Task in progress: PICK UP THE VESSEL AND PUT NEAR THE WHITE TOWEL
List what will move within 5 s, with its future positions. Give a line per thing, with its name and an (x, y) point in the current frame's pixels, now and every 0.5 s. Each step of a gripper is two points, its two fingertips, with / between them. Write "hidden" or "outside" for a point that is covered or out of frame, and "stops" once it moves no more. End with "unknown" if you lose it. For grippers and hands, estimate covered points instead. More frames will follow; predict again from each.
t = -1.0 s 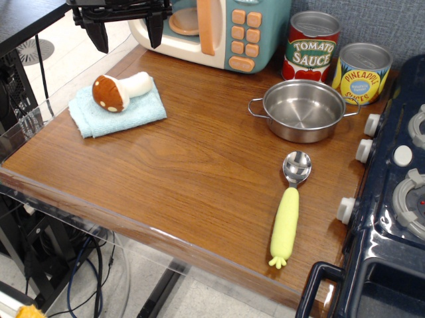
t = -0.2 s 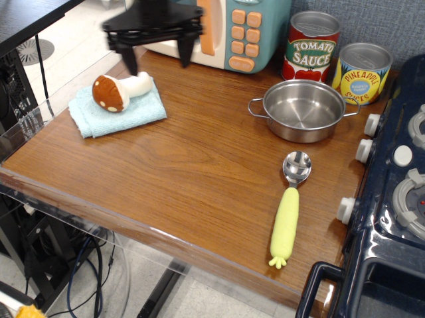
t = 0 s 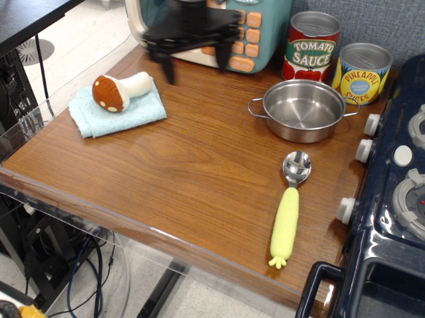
small steel pot with two handles: (304, 111) (304, 111) (304, 111) (304, 111) (306, 111) (307, 117) (282, 91) (216, 111) (149, 132) (123, 148) (124, 161)
black two-finger robot gripper: (171, 83)/(222, 73) (231, 114)/(278, 102) (262, 129)/(305, 117) (271, 142)/(312, 127) (279, 139)/(297, 131) (273, 131)/(285, 125) (238, 103)/(248, 97) (170, 124)/(181, 119) (102, 146)/(113, 142) (73, 164)/(89, 160) (71, 180)/(94, 175)

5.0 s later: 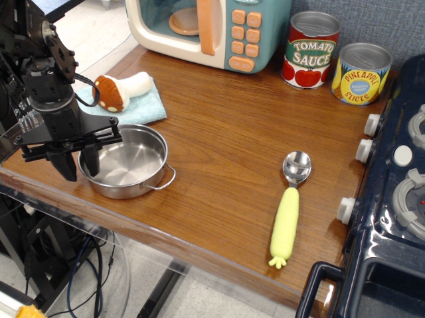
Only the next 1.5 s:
black two-finger robot gripper: (71, 180)/(94, 175) (52, 141)/(92, 132) (33, 103)/(90, 90) (32, 102)/(89, 88)

